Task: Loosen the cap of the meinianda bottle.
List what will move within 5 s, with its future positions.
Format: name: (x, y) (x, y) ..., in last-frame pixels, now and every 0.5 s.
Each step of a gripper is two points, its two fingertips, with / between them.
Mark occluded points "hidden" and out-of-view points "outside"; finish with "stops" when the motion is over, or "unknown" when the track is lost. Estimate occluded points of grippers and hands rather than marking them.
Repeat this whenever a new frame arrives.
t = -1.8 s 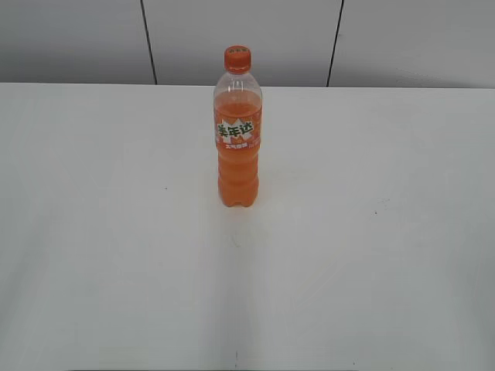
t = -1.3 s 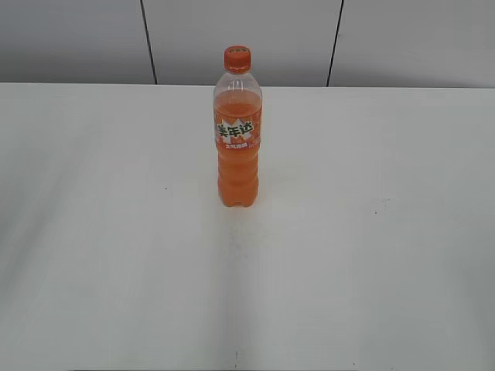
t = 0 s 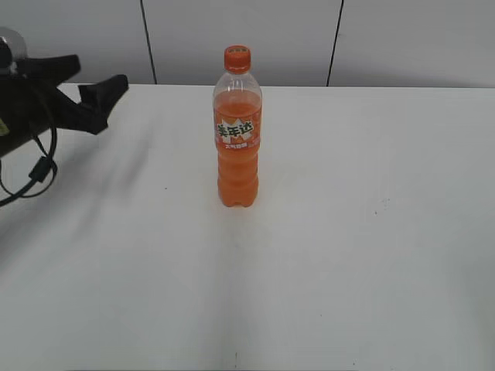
orange soda bottle: (237, 133) (237, 133) (237, 133) (237, 133) (237, 133) (237, 133) (236, 131) (233, 128) (221, 131) (212, 138) (238, 154)
orange bottle cap: (237, 59) (237, 59) (237, 59) (237, 59) (237, 59) (237, 59) (236, 57) (232, 55) (221, 58) (213, 67) (242, 79)
robot's left gripper: (85, 59)/(118, 74) (140, 134)/(162, 155) (169, 163)/(189, 185) (200, 161)/(220, 184) (223, 150)/(243, 173) (234, 153)/(255, 176) (239, 140)/(262, 160) (245, 145)/(261, 160) (247, 148)/(260, 164) (222, 152)/(227, 174) (264, 175)/(269, 198)

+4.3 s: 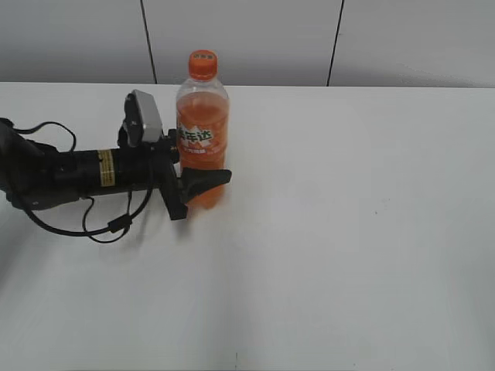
orange soda bottle: (203, 134) (228, 145) (255, 167) (255, 170) (255, 172) (255, 173) stops
orange bottle cap: (203, 64) (231, 72) (260, 90) (259, 92) (257, 94) (257, 95) (257, 95) (257, 95) (258, 97) (259, 98) (261, 100)
robot's left gripper: (224, 151)/(231, 171) (245, 167)/(250, 189) (273, 192)/(278, 214) (274, 194)/(280, 215) (275, 195)/(280, 216) (277, 199)/(281, 221) stops
robot's right gripper: outside outside outside outside outside outside outside outside (410, 60)/(462, 76) (270, 66)/(322, 76) (250, 78)/(302, 86)

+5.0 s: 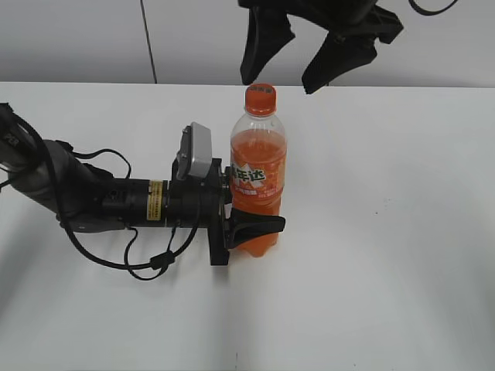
robot's right gripper: (249, 78)/(301, 87) (244, 90)/(296, 90) (236, 92)/(290, 92) (228, 95)/(278, 94) (226, 103)/(271, 100) (235, 99)/(278, 94) (237, 99)/(280, 93) (241, 108)/(282, 102) (240, 106)/(280, 101) (249, 99)/(273, 96) (251, 102)/(272, 94)

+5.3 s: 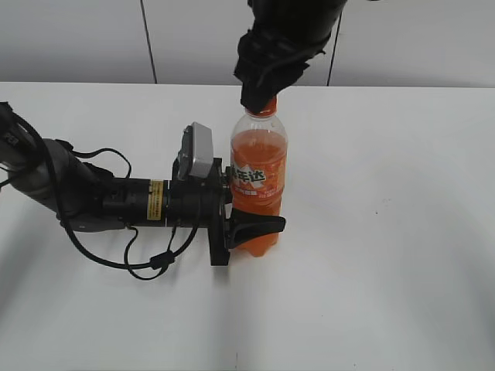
robot's right gripper: (255, 103)/(267, 89) (261, 106)/(253, 85) (249, 95)/(246, 91) (236, 73)/(242, 41) (229, 17)/(277, 11) (238, 74)/(287, 64) (237, 99)/(283, 86) (241, 107)/(286, 93) (241, 111)/(283, 98) (242, 110)/(276, 100) (247, 110)/(268, 101)

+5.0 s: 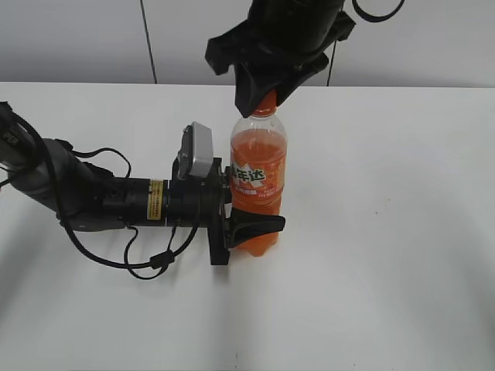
robot's right gripper: (247, 109)/(269, 101) (251, 115)/(260, 97) (254, 119)/(249, 98) (254, 120)/(249, 98) (261, 119)/(258, 78) (247, 81)/(285, 57) (249, 67)/(302, 63) (236, 80)/(289, 78) (235, 100)/(284, 94) (249, 99)/(272, 94) (252, 104)/(265, 90)

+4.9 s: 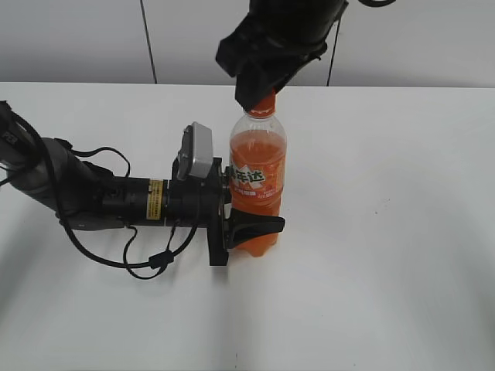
robot's right gripper: (250, 103)/(267, 92) (256, 107)/(260, 88) (259, 109)/(255, 89) (262, 110)/(252, 89) (263, 110)/(252, 89) (250, 113)/(243, 76) (238, 87)/(277, 77) (239, 83)/(282, 80) (237, 99)/(278, 95) (246, 101)/(269, 96) (250, 107)/(262, 92)

